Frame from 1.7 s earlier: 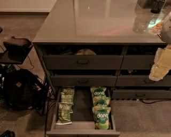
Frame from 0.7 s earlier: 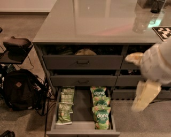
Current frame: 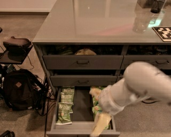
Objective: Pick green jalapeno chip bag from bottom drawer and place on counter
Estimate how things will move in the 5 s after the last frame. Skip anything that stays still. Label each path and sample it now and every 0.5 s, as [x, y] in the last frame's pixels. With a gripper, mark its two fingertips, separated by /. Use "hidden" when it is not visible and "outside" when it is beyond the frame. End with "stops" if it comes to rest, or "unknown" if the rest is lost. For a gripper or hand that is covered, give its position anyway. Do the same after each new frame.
robot gripper: [93, 136]/[90, 92] [81, 136]/[81, 111] [72, 136]/[76, 114] [67, 136]/[74, 111] [68, 134]/[75, 108] [68, 125]/[74, 99] [68, 119]/[73, 95] [69, 115]/[74, 94] [68, 115]/[74, 95] [67, 115]/[73, 97] [67, 114]/[73, 97]

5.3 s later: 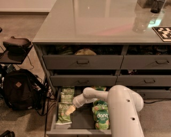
green jalapeno chip bag: [64, 114] [64, 114] [64, 114] [64, 114] [64, 114] [64, 115] [64, 115] [64, 118] [64, 118] [65, 118] [69, 116]
robot gripper: [67, 114]/[73, 97] [64, 117]/[70, 100] [61, 119]/[67, 102] [61, 118]/[66, 101] [62, 117]/[68, 102] [61, 119]/[67, 104] [60, 121]/[65, 107] [61, 118]/[64, 110] [62, 116]/[64, 110] [64, 113]/[66, 109] [68, 112]/[69, 108]

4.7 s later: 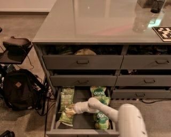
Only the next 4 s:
green jalapeno chip bag: [67, 117] [70, 115] [72, 114] [75, 112] [82, 104] [88, 94] [90, 89] [87, 85] [82, 77]
robot gripper: [66, 112]/[67, 108] [69, 112]/[70, 108] [72, 112]/[72, 107] [75, 110]/[75, 104] [82, 101]/[83, 95] [91, 90]/[92, 85] [93, 85]/[95, 80] [90, 81]/[92, 75] [83, 73]/[85, 65]

